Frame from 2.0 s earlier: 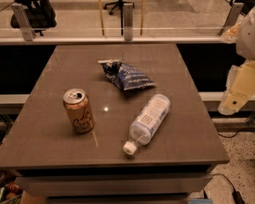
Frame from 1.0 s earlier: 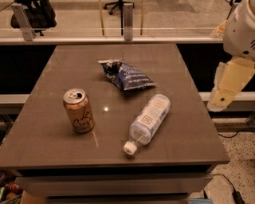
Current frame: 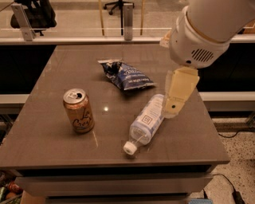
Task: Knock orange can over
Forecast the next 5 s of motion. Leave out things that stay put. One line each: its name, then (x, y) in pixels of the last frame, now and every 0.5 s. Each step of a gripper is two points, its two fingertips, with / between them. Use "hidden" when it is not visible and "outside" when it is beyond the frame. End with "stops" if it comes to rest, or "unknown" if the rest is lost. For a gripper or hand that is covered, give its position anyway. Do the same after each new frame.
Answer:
robot gripper: (169, 115)/(161, 43) (156, 117)/(144, 47) (150, 118)/(141, 49) (138, 120)/(132, 55) (120, 127)/(119, 65) (104, 134)/(107, 74) (90, 140)/(97, 81) (87, 142)/(95, 85) (84, 141)/(93, 84) (81, 139)/(91, 82) (78, 137)/(88, 80)

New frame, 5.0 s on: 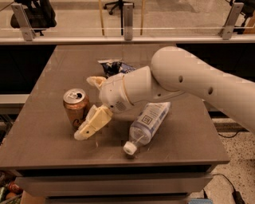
orange soda can: (79, 111) (79, 111) (79, 111) (79, 108) (79, 106) (79, 102) (79, 101) (79, 102) (79, 104) (79, 108) (78, 111)
robot gripper: (78, 137)/(88, 80) (73, 132)/(82, 82) (69, 119)/(74, 90) (69, 116)/(74, 89) (69, 114)/(74, 87) (70, 113)/(72, 85) (72, 112)/(71, 84) (73, 114)/(71, 86) (74, 117)/(72, 90) (73, 120)/(72, 93) (73, 125)/(72, 97)

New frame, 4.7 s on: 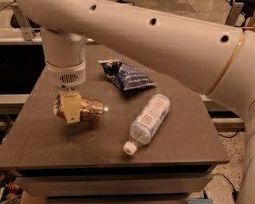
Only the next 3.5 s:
orange soda can: (78, 109) (78, 112) (79, 116) (79, 117) (80, 116) (80, 115) (80, 112) (79, 110)
robot gripper: (73, 122)/(72, 94) (73, 126)/(72, 99) (73, 130)/(72, 102) (74, 132)/(73, 104) (76, 137)/(74, 100) (77, 144)/(73, 93) (77, 147)/(73, 91) (77, 147)/(73, 92)

